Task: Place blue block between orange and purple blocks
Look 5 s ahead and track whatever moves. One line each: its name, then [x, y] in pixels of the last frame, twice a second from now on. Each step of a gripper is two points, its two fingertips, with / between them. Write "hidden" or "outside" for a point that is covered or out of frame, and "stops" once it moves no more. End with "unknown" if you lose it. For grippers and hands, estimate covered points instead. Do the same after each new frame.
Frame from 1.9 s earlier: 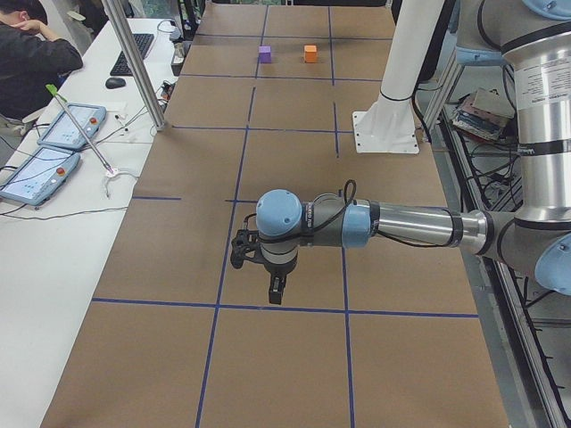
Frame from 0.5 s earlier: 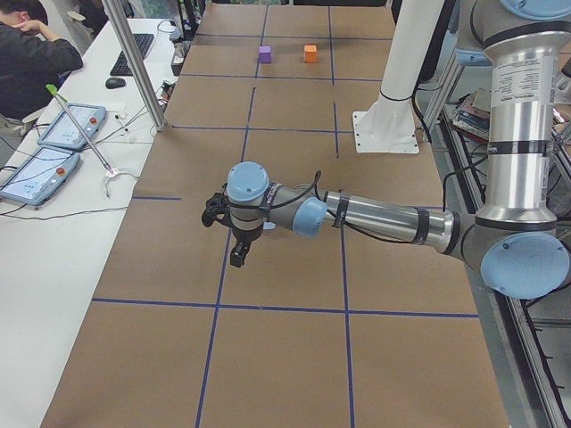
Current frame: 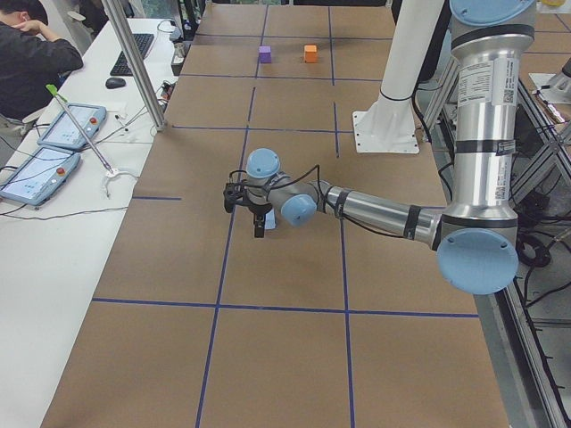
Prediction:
light blue block: [265, 218] [265, 218] [265, 218] [265, 209] [267, 178] [269, 147] [271, 124] stops
left gripper: [259, 237]/[260, 228] [262, 233]/[263, 223] [266, 229]/[266, 218] [269, 217]/[269, 207] [270, 185]/[270, 176] [271, 153]/[272, 145] [271, 128]/[272, 121] [266, 125]/[268, 118] [255, 136]/[257, 129] [229, 176]/[232, 169] [234, 213]/[237, 205]
right gripper: outside outside outside outside outside outside outside outside outside [270, 17]/[270, 12] [271, 48]/[271, 44]

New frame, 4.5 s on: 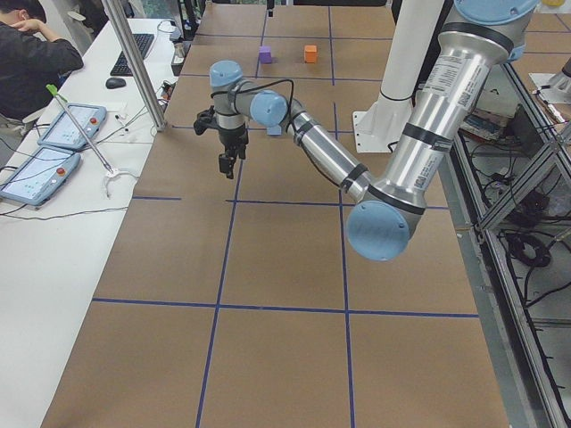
light blue block: [274, 125] [274, 125] [274, 125] [274, 125] [274, 125] [273, 122] [270, 115] [267, 107] [271, 86] [279, 56] [283, 49]
left gripper: [228, 177]/[231, 170] [234, 214]/[237, 206] [239, 252]/[242, 242] [244, 289]/[248, 278] [244, 289]/[248, 278] [244, 289]/[248, 278] [244, 288]/[248, 278] stops
right gripper: [270, 17]/[270, 12] [271, 50]/[271, 45] [271, 82]/[272, 77] [271, 115]/[272, 109] [272, 124]/[273, 117] [272, 127]/[273, 120] [269, 120]/[270, 112] [265, 112]/[266, 105] [270, 91]/[270, 84] [279, 60]/[279, 54] [283, 53]/[283, 47]

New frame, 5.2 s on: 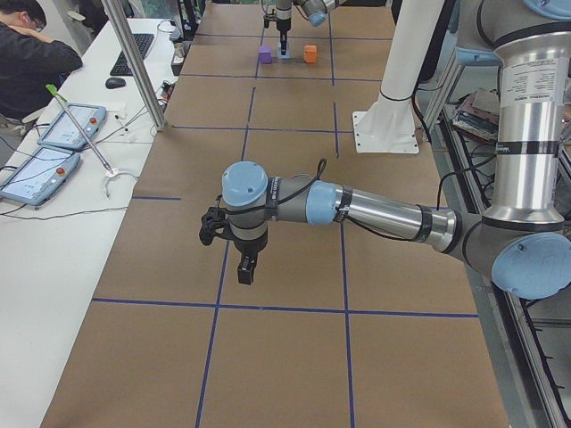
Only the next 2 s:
left gripper: [244, 284]/[248, 274] [244, 283]/[248, 273] [244, 283]/[248, 273] [244, 283]/[247, 273] [252, 293]/[255, 283]
right gripper: [283, 54]/[284, 49] [283, 46]/[284, 40] [284, 37]/[284, 32] outside outside

